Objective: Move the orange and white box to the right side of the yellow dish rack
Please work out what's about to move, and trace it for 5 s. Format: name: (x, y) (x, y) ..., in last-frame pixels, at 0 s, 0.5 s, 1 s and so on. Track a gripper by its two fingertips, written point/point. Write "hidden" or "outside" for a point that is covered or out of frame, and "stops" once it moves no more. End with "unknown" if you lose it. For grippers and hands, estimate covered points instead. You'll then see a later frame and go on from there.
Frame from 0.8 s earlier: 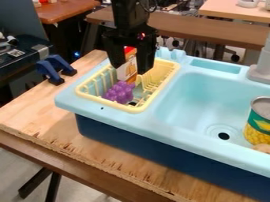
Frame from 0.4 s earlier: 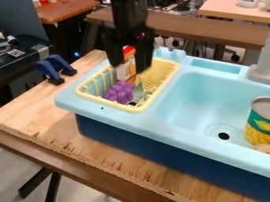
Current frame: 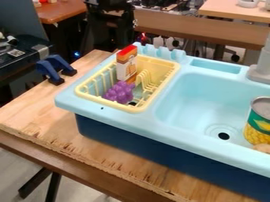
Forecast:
orange and white box: (127, 66) (127, 66) (127, 66) (126, 65) (125, 64) (126, 62) (126, 59) (139, 56) (143, 62) (149, 66) (154, 69)
black robot gripper: (99, 44)/(122, 47) (102, 46)/(125, 50) (107, 48)/(131, 52) (107, 53)/(131, 57) (106, 55)/(127, 59) (112, 53)/(128, 56) (118, 51)/(130, 54) (130, 48)/(142, 50) (135, 54)/(147, 56) (140, 57)/(153, 60) (145, 60)/(159, 63)

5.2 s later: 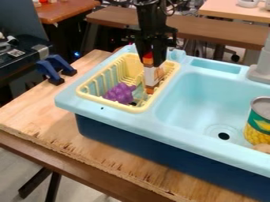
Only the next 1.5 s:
black robot gripper: (145, 63)/(158, 66) (144, 62)/(159, 65) (138, 57)/(163, 59) (135, 47)/(161, 48)

